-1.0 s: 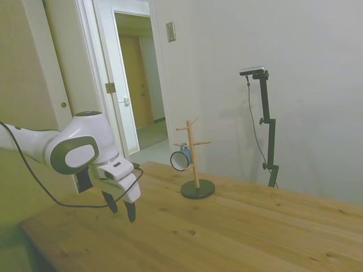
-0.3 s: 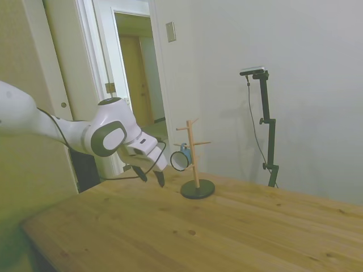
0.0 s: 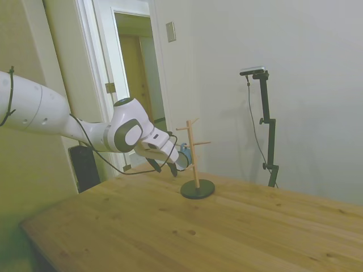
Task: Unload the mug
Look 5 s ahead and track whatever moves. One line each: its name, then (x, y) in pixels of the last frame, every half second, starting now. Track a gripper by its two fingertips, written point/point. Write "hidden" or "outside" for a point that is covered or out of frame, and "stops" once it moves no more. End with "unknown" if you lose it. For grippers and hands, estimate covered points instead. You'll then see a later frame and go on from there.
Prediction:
blue enamel mug: (181, 159) (181, 159) (181, 159) (181, 159) (181, 158) (181, 157) (180, 156) (178, 155) (174, 153) (166, 152) (151, 158)
gripper: (175, 175)/(160, 171) (175, 165)/(160, 163) (180, 163)/(167, 161) (182, 162)/(169, 161) (180, 160)/(170, 159) (177, 160)/(171, 160) (171, 160)/(171, 159) (169, 159)/(169, 159) (166, 152)/(166, 152) (161, 150)/(160, 150) (137, 158)/(137, 158)

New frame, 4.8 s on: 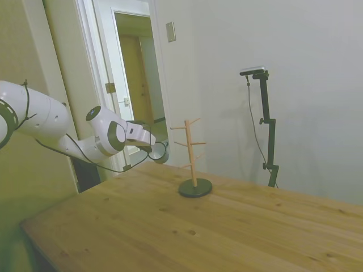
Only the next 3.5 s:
blue enamel mug: (158, 152) (140, 167) (151, 182) (162, 197) (174, 212) stops
gripper: (151, 150)/(151, 150) (132, 162)/(131, 162) (143, 185)/(142, 185) (160, 200)/(160, 200) (164, 204)/(164, 204) (165, 202)/(165, 202) (168, 191)/(161, 191) (156, 180)/(144, 177)

